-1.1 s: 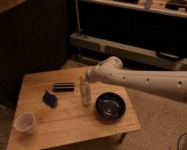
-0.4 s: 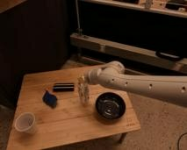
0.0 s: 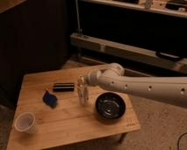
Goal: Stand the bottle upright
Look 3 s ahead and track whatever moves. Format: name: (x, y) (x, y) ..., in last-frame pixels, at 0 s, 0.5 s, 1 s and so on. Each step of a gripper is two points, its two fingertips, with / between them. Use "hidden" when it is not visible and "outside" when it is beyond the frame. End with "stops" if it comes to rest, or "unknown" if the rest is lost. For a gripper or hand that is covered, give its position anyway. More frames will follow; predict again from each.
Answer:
clear plastic bottle: (83, 91) (83, 92) (83, 93) (83, 94) (83, 96) (84, 97) (84, 98)
robot's right gripper: (83, 78)/(75, 83) (83, 79)/(75, 85) (82, 81)/(75, 86) (83, 83)/(75, 88) (87, 82)/(73, 91) (88, 81)/(72, 92) (88, 76)/(72, 87)

